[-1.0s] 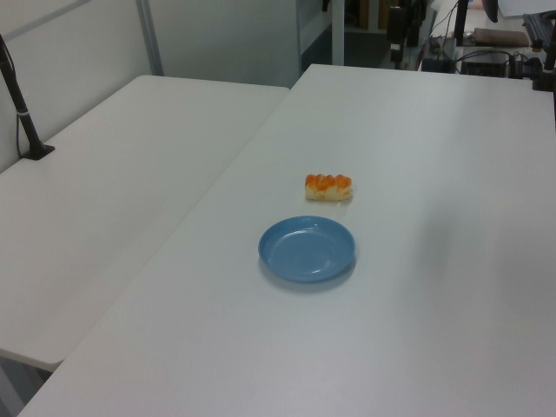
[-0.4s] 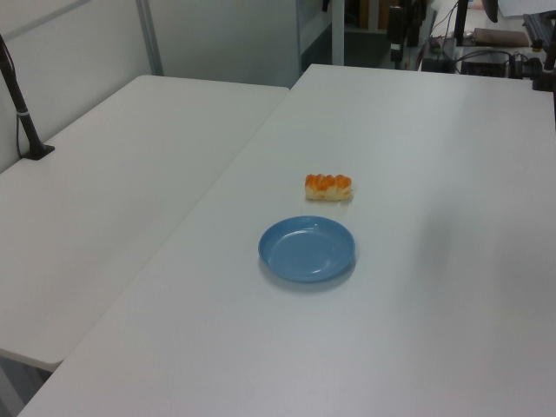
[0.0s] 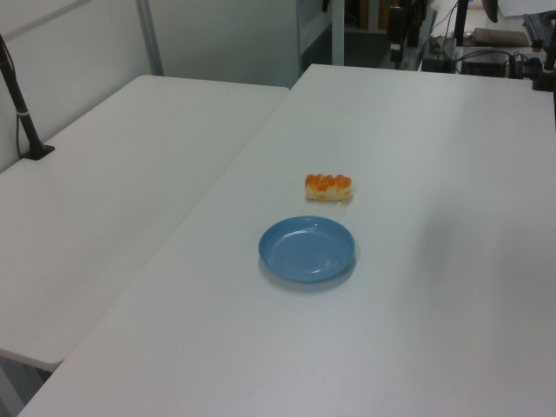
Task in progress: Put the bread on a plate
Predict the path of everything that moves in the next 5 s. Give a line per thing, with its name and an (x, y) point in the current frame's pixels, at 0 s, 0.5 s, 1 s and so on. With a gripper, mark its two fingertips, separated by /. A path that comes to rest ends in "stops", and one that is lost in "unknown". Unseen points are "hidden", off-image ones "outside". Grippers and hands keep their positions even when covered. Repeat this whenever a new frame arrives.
gripper: (411, 46)/(396, 61) (411, 47)/(396, 61) (410, 47)/(397, 62) (401, 52)/(387, 67) (377, 75)/(362, 90) (359, 113)/(345, 130) (339, 161)/(327, 181) (334, 178)/(323, 196) (332, 179)/(322, 197) (333, 183)/(324, 199) (333, 184)/(323, 197)

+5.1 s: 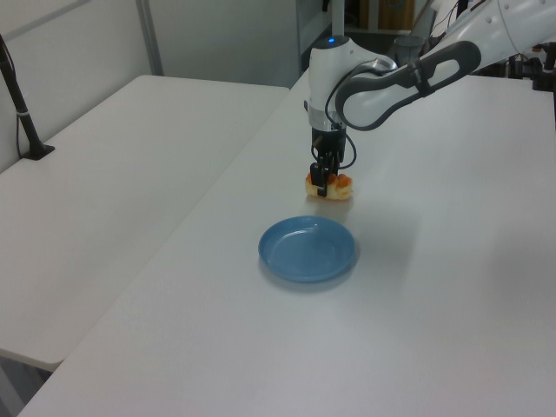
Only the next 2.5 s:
orange-topped bread roll: (328, 187) (319, 197) (305, 233) (298, 243) stops
gripper: (333, 183)/(323, 196) (324, 187)/(313, 200) (308, 228)/(295, 245) (307, 230)/(291, 250) (318, 177)/(300, 199) (387, 53)/(374, 72)

